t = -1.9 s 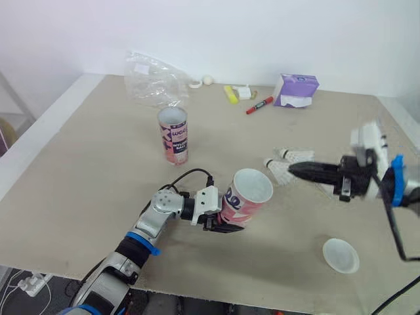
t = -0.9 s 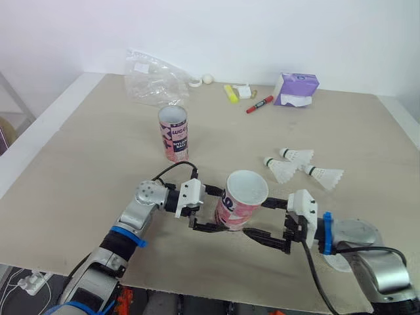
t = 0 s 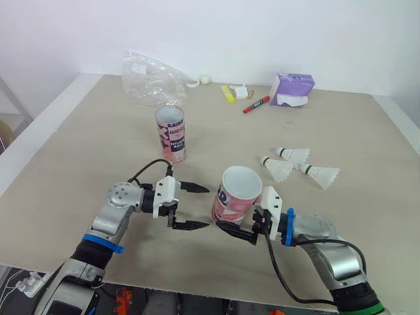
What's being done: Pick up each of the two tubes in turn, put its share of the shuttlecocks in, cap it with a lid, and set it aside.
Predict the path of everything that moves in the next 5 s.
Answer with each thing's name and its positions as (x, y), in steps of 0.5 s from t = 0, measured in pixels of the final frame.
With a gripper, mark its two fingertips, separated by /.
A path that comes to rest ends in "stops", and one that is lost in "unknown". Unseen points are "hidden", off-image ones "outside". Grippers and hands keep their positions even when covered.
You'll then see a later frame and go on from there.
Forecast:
pink patterned tube with white cap: (236, 196) (230, 194) (228, 192) (249, 184) (332, 177) (404, 180) (406, 188) (403, 194) (402, 196) stops
pink and navy lettered tube: (171, 135) (170, 135) (169, 135) (169, 135) (166, 135) stops
white shuttlecock: (278, 168) (276, 168) (274, 167) (274, 167) (272, 166) stops
white shuttlecock: (321, 175) (319, 175) (317, 174) (317, 174) (315, 173) stops
white shuttlecock: (294, 156) (292, 155) (291, 154) (291, 155) (288, 154) stops
left gripper: (210, 224)/(210, 191) (208, 224)/(208, 191) (207, 224)/(207, 190) (210, 224)/(209, 191) (217, 225)/(215, 191) (222, 226)/(220, 192) (221, 225)/(219, 191) (222, 226)/(220, 192) (218, 217)/(214, 185) (210, 199)/(201, 174) (198, 185)/(185, 165)
right gripper: (215, 223)/(231, 196) (209, 222)/(224, 195) (207, 218)/(221, 195) (223, 207)/(239, 189) (298, 195)/(316, 181) (369, 189)/(388, 179) (376, 191)/(396, 183) (374, 198)/(399, 188) (339, 200)/(366, 186) (281, 199)/(306, 177) (265, 199)/(286, 176)

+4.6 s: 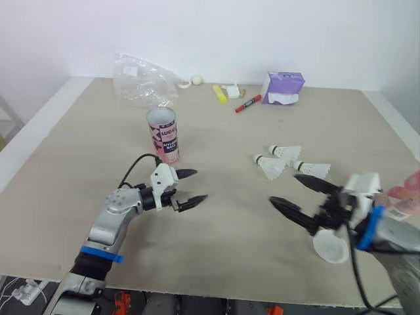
pink and navy lettered tube: (163, 135) (163, 135) (163, 134) (164, 133) (168, 130) (175, 129) (173, 131) (186, 155) (215, 184) (222, 194) (224, 196)
left gripper: (208, 196)/(198, 171) (196, 182)/(182, 164) (184, 169)/(165, 156) (176, 158)/(153, 148) (183, 152)/(159, 142) (191, 149)/(165, 138) (187, 149)/(166, 140) (194, 176)/(184, 158) (208, 209)/(209, 187) (207, 217)/(211, 196) (205, 219)/(211, 198)
right gripper: (269, 199)/(294, 176) (264, 199)/(285, 176) (259, 200)/(275, 175) (255, 200)/(268, 175) (255, 200)/(268, 175) (254, 200)/(267, 175) (253, 201)/(267, 176) (255, 215)/(264, 184) (250, 224)/(258, 188) (248, 224)/(256, 188) (251, 206)/(265, 180)

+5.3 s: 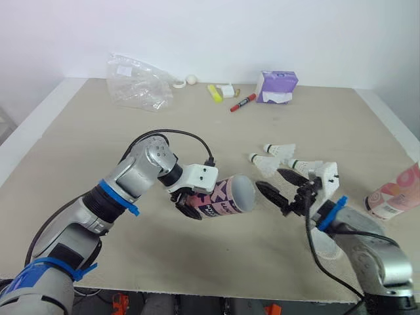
white shuttlecock: (265, 164) (265, 164) (265, 164) (265, 163) (282, 152) (264, 175) (240, 191) (235, 193) stops
right gripper: (255, 182)/(277, 170) (248, 173)/(272, 167) (243, 164)/(268, 161) (253, 164)/(261, 162) (270, 161)/(287, 158) (257, 188)/(274, 181) (262, 193)/(277, 162) (282, 181)/(303, 162) (297, 174)/(322, 167) (298, 173)/(323, 168) (292, 165)/(315, 164)

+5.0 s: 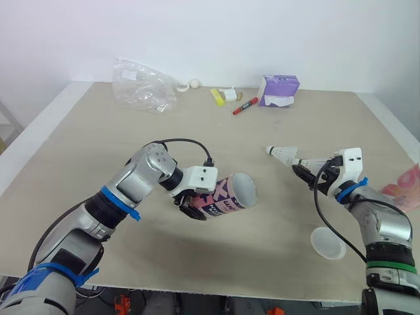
white shuttlecock: (311, 166) (316, 166) (294, 171) (273, 175) (239, 191) stops
white shuttlecock: (284, 155) (284, 155) (285, 155) (286, 155) (286, 155) (286, 155) (286, 155) (285, 155) (287, 152) (286, 161) (264, 181)
right gripper: (292, 165)/(315, 164) (305, 167)/(314, 166) (285, 178)/(297, 174) (264, 189)/(281, 182) (262, 180)/(277, 143) (284, 158)/(308, 154) (273, 156)/(295, 154) (264, 153)/(286, 151) (274, 151)/(285, 151) (274, 171)/(291, 167) (255, 196)/(274, 187)

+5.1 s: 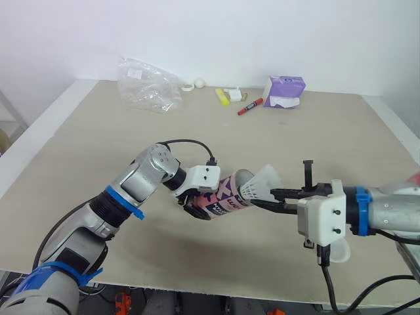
pink patterned tube with white cap: (402, 200) (402, 200) (402, 200) (402, 200) hidden (406, 209) hidden hidden hidden (407, 210) hidden
pink and navy lettered tube: (224, 195) (226, 195) (227, 194) (227, 195) (229, 194) (229, 188) (239, 184) (245, 186) (245, 190) (245, 195) (244, 195)
white shuttlecock: (258, 186) (250, 187) (243, 188) hidden (241, 190) (241, 183) (246, 174) (249, 175) (249, 180) (248, 185) (248, 185)
round translucent white lid: (333, 246) (333, 246) (333, 246) (334, 247) (335, 248) (337, 250) (340, 253) (342, 253) (342, 251) (342, 249) (329, 226)
left gripper: (211, 220)/(215, 198) (211, 219)/(215, 198) (212, 219)/(216, 198) (213, 219)/(217, 198) (213, 219)/(217, 198) (217, 213)/(219, 192) (237, 211)/(234, 188) (249, 215)/(243, 191) (249, 220)/(244, 195) (249, 225)/(245, 199) (248, 225)/(244, 198)
right gripper: (250, 201)/(270, 192) (253, 185)/(262, 178) (250, 177)/(250, 172) (227, 193)/(226, 189) (235, 182)/(235, 178) (266, 175)/(267, 171) (294, 191)/(295, 187) (308, 210)/(309, 206) (322, 223)/(323, 218) (335, 236)/(337, 230) (327, 213)/(329, 209)

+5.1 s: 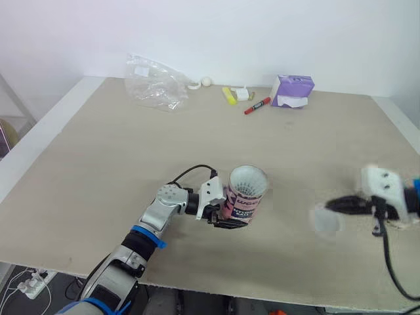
round translucent white lid: (326, 220) (267, 175) (250, 177) (256, 179) (256, 179) (255, 179) (254, 180) (253, 180) (254, 180) (252, 179) (245, 178)
right gripper: (325, 207)/(327, 203) (262, 159)/(262, 154) (245, 163)/(244, 158) (252, 166)/(251, 160) (252, 171)/(249, 159) (248, 175)/(246, 166) (243, 178)/(243, 172) (242, 180)/(243, 176) (264, 167)/(265, 163) (297, 156)/(300, 147) (260, 228)/(270, 198)

